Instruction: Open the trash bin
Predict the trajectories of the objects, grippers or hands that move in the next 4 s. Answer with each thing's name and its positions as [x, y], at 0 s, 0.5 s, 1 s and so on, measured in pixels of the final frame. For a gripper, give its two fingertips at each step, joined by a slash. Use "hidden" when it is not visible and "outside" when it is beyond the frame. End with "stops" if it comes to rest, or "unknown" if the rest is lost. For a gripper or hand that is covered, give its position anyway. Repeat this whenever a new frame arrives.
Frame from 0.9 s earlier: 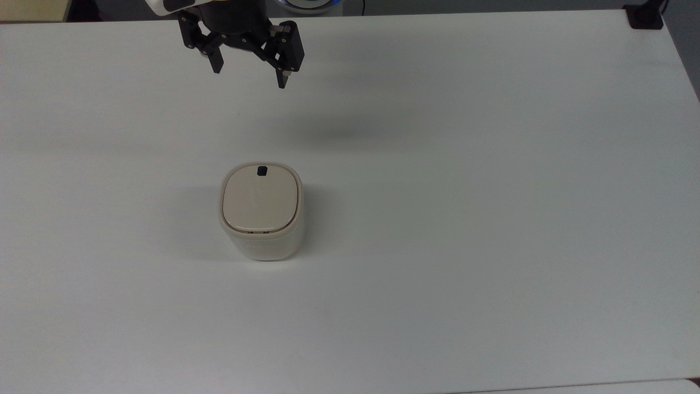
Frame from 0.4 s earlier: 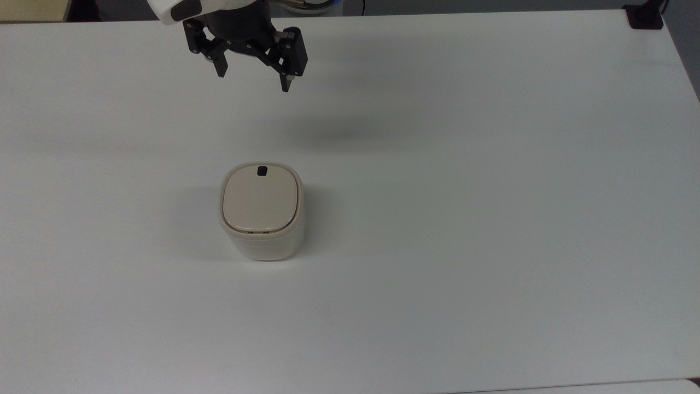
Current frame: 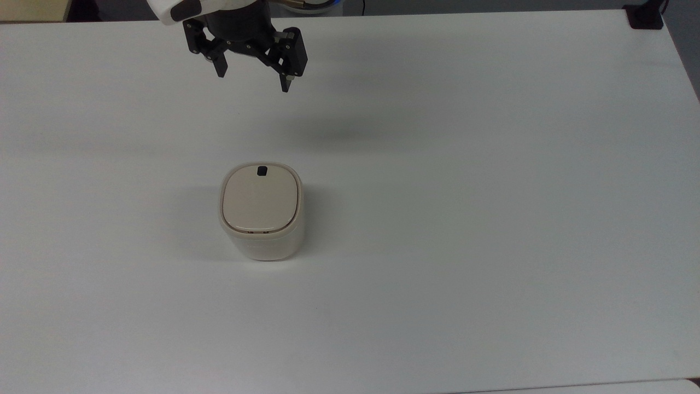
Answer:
gripper: [227, 74]/[285, 87] [226, 75]/[284, 87] [225, 77]/[280, 89] [242, 117]/[262, 121] [265, 161]/[277, 163] [278, 174]/[289, 176] [276, 179]/[287, 181] [275, 180]/[286, 183] [263, 163]/[282, 167]

